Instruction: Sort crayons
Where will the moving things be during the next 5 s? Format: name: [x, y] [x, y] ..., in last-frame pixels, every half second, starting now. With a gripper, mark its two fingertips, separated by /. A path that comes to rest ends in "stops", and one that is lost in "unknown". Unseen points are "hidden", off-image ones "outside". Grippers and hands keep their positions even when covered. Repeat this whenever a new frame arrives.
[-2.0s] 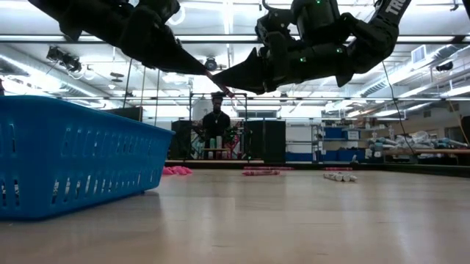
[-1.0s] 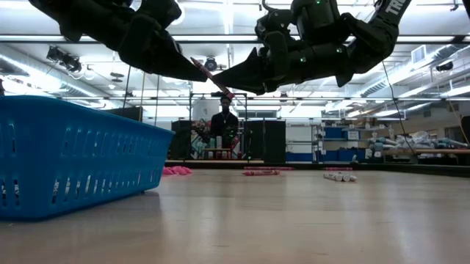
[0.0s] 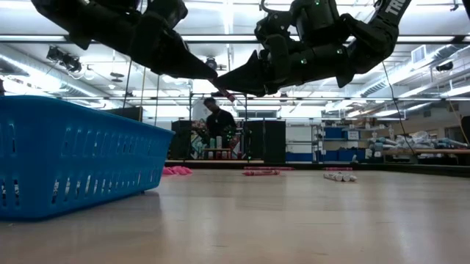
pink crayon: [218, 86] [203, 94] [187, 102] [133, 73] [38, 35] hidden hidden hidden hidden hidden hidden
robot's left gripper: [217, 76]/[216, 75] [215, 81]/[215, 81] [189, 93]/[189, 93] [141, 78]/[140, 76] [60, 31]/[58, 24] outside outside outside [65, 70]/[52, 55] [162, 73]/[163, 73] [178, 68]/[176, 71]
robot's right gripper: [214, 82]/[214, 83] [214, 84]/[215, 86] [226, 97]/[226, 100] [226, 95]/[225, 97] [224, 92]/[224, 93] [223, 85]/[222, 87] [221, 74]/[219, 77] [220, 65]/[218, 70] [223, 86]/[223, 88] [253, 142]/[256, 140] [261, 152]/[263, 150]

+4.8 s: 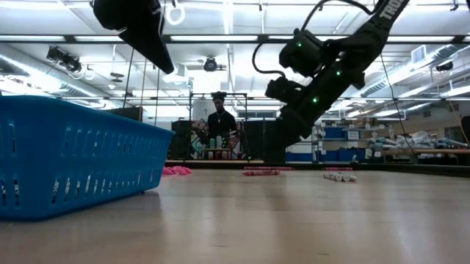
pink crayon: [261, 173] [261, 173] [265, 173] [267, 173] [254, 168] [240, 143] [227, 112] [216, 88] [216, 87] [209, 85] [175, 75]
robot's left gripper: [173, 72]/[172, 73] [184, 68]/[180, 72] [179, 90]/[171, 93] [172, 106]/[170, 105] [179, 101]/[179, 96] [185, 96]/[186, 90] [194, 83]/[193, 77] [197, 78]/[197, 71] [198, 75]/[198, 72] [198, 73]/[198, 72] [184, 84]/[184, 83]
robot's right gripper: [263, 154]/[265, 151] [257, 159]/[259, 157] [260, 174]/[261, 172] [263, 176]/[263, 175] [253, 171]/[254, 170] [224, 134]/[224, 134] [207, 84]/[207, 85] [205, 79]/[205, 80] [205, 76]/[205, 77] [204, 75]/[205, 78] [221, 79]/[221, 86]

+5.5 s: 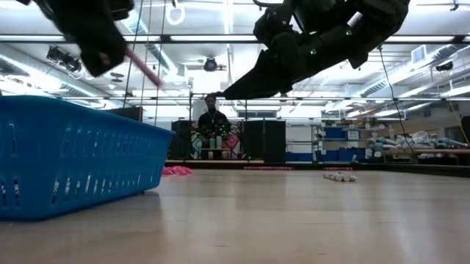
white crayon: [348, 177] [348, 177] [348, 177] [348, 177] [348, 177] [348, 177] [348, 177] [348, 177] [348, 177] [352, 177] [363, 177]
white crayon: [333, 177] [333, 177] [333, 177] [333, 177] [333, 177] [333, 177] [333, 177] [333, 177] [333, 177] [329, 177] [316, 177]
robot's left gripper: [128, 54]/[127, 50] outside outside outside outside outside [95, 94]/[83, 79] [136, 99]/[130, 92] [140, 96]/[133, 89] stops
robot's right gripper: [225, 93]/[225, 96] [221, 90]/[223, 92] [219, 84]/[220, 87] [218, 81]/[219, 84] [218, 82]/[219, 85] [231, 114]/[233, 115] [258, 137]/[262, 137] [334, 152]/[337, 150] [342, 169]/[348, 167] [353, 177]/[358, 174] [354, 167]/[358, 165]

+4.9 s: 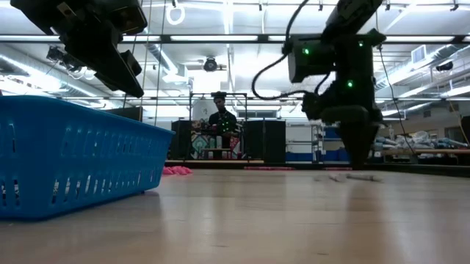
white crayon: [363, 177] [366, 177] [369, 177] [370, 175] [357, 165] [293, 127] [230, 60] [227, 55] [225, 51] [225, 51] [177, 58]
robot's left gripper: [141, 95]/[134, 88] [140, 96]/[133, 89] [140, 96]/[133, 89] [140, 95]/[134, 88] [155, 90]/[149, 82] [180, 94]/[175, 85] [208, 50]/[204, 36] [217, 34]/[215, 20] [223, 35]/[222, 22] [223, 29]/[223, 27] [216, 41]/[216, 39]
robot's right gripper: [358, 170]/[363, 167] [360, 152]/[364, 150] [363, 177]/[369, 175] [366, 184]/[369, 182] [352, 168]/[353, 167] [279, 125]/[279, 126] [224, 54]/[224, 56] [218, 41]/[218, 43] [216, 38]/[217, 40] [216, 39]/[217, 40] [231, 56]/[231, 62]

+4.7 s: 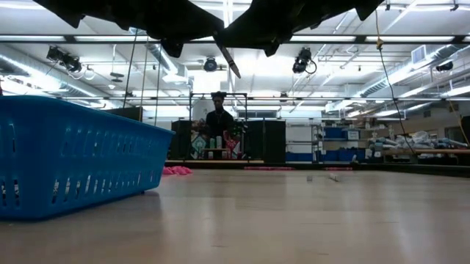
white crayon: [225, 52] [145, 61] [65, 70] [46, 100] [66, 109] hidden hidden hidden hidden hidden hidden
robot's left gripper: [223, 29]/[223, 28] [196, 45]/[195, 41] [108, 59]/[106, 52] [80, 99]/[79, 92] [94, 110]/[93, 101] [109, 96]/[102, 72] [144, 82]/[133, 68] [174, 85]/[167, 86] [196, 83]/[189, 87] [211, 74]/[207, 77] [214, 75]/[214, 77]
robot's right gripper: [217, 39]/[217, 41] [251, 65]/[251, 73] [260, 72]/[260, 78] [259, 76]/[259, 82] [258, 73]/[258, 80] [264, 81]/[263, 87] [285, 127]/[284, 127] [299, 144]/[298, 143] [303, 142]/[302, 143] [324, 150]/[327, 151] [326, 166]/[336, 164]

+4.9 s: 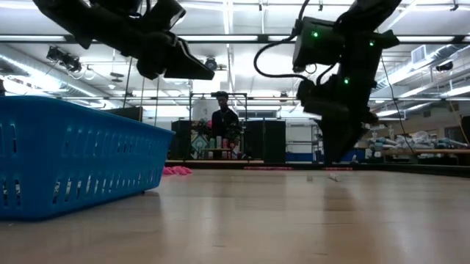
white crayon: [333, 177] [338, 177] [344, 177] [339, 169] [318, 148] [278, 123] [221, 100] hidden hidden hidden hidden
robot's left gripper: [214, 75]/[213, 76] [213, 77]/[213, 78] [213, 78]/[213, 79] [212, 80]/[212, 80] [211, 82]/[211, 83] [197, 81]/[193, 79] [166, 48]/[157, 42] [145, 17]/[133, 5] [144, 15]/[131, 1] [146, 17]/[134, 4] [146, 21]/[135, 10]
robot's right gripper: [327, 162]/[336, 161] [329, 177]/[340, 174] [335, 184]/[344, 181] [343, 184]/[344, 183] [336, 160]/[337, 160] [274, 118]/[273, 119] [198, 81]/[198, 82] [98, 61]/[97, 61] [75, 116]/[72, 114] [140, 102]/[132, 98] [235, 140]/[226, 134]

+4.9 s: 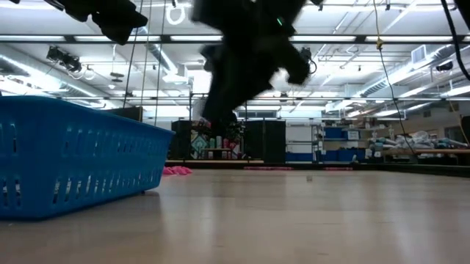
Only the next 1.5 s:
robot's right gripper: [210, 120]/[202, 115] [291, 163]/[282, 160] [324, 172]/[312, 169] [318, 174]/[307, 172]

